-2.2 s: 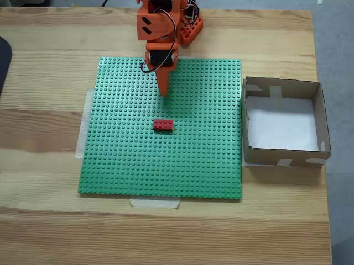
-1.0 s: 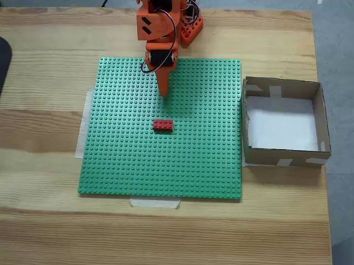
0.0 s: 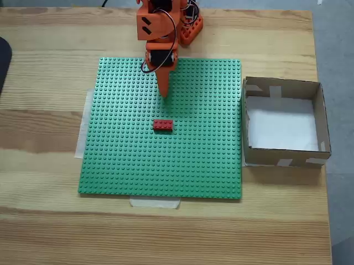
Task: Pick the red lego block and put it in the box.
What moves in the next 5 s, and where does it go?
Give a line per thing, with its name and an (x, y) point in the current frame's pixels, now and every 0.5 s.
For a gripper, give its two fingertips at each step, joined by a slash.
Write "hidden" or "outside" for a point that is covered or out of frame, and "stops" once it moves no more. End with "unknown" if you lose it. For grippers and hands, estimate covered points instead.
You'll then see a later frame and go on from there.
orange gripper: (164, 97)/(164, 94) (164, 97)/(164, 94) (163, 95)/(163, 93) (162, 93)/(162, 91) (161, 91)/(161, 89) (162, 93)/(162, 90) (161, 108)/(161, 96) (160, 123)/(161, 104) (161, 132)/(161, 112) (161, 137)/(161, 117) (160, 139)/(161, 118)

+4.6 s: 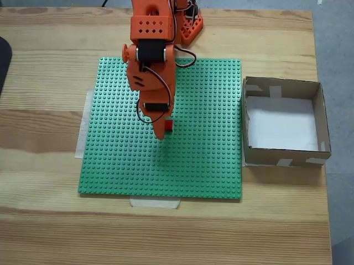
red lego block: (163, 125) (163, 125) (163, 125) (163, 125) (163, 125) (163, 125) (164, 124) (163, 120) (165, 120) (196, 114) (231, 102)
orange gripper: (160, 139)/(161, 118) (160, 139)/(161, 119) (160, 137)/(161, 119) (160, 135)/(160, 120) (160, 134)/(161, 120) (160, 132)/(161, 120) (160, 130)/(161, 120) (160, 127)/(160, 116) (161, 127)/(161, 116) (195, 120)/(193, 110) (232, 107)/(228, 99)

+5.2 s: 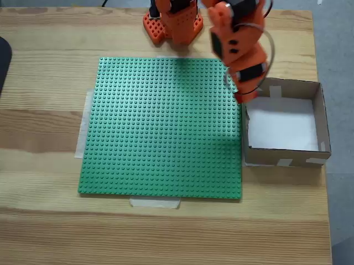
red lego block: (245, 96) (264, 94) (280, 99) (285, 104) (287, 106) (283, 115) (284, 150) stops
orange gripper: (248, 101)/(243, 93) (268, 98)/(263, 91) (284, 102)/(278, 96) (289, 107)/(283, 101) (290, 109)/(284, 103) (288, 116)/(278, 107) (288, 118)/(277, 105) (253, 100)/(244, 88) (202, 103)/(198, 95) (162, 103)/(162, 99) (162, 98)/(162, 95)

